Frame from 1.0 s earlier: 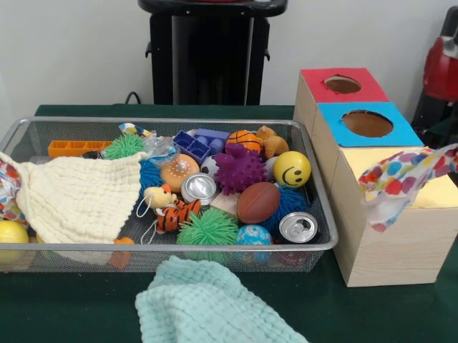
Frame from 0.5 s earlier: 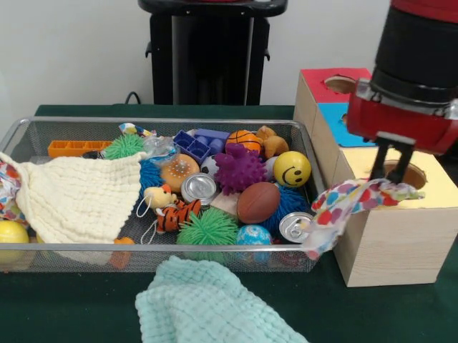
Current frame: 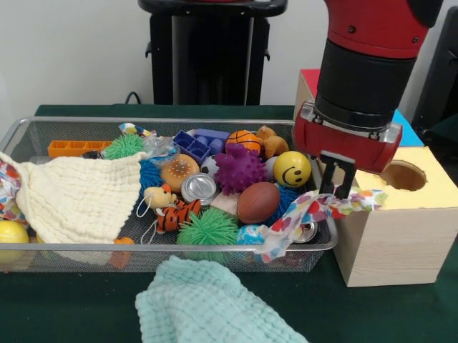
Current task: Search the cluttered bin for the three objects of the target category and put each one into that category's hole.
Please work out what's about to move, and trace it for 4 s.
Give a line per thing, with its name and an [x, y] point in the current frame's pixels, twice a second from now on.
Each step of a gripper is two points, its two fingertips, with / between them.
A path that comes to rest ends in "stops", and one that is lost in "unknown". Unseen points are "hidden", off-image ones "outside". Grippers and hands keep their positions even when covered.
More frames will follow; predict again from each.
polka dot cloth: [311, 214] [336, 197] [385, 157] [395, 147] [383, 153] [369, 154] [359, 153] [357, 153] [358, 158]
gripper: [325, 211]/[325, 211] [378, 188]/[378, 188] [431, 143]/[431, 143] [436, 136]/[436, 136] [415, 145]/[415, 145] [401, 149]/[401, 149] [392, 149]/[392, 149] [389, 152]/[389, 152] [395, 156]/[395, 156]

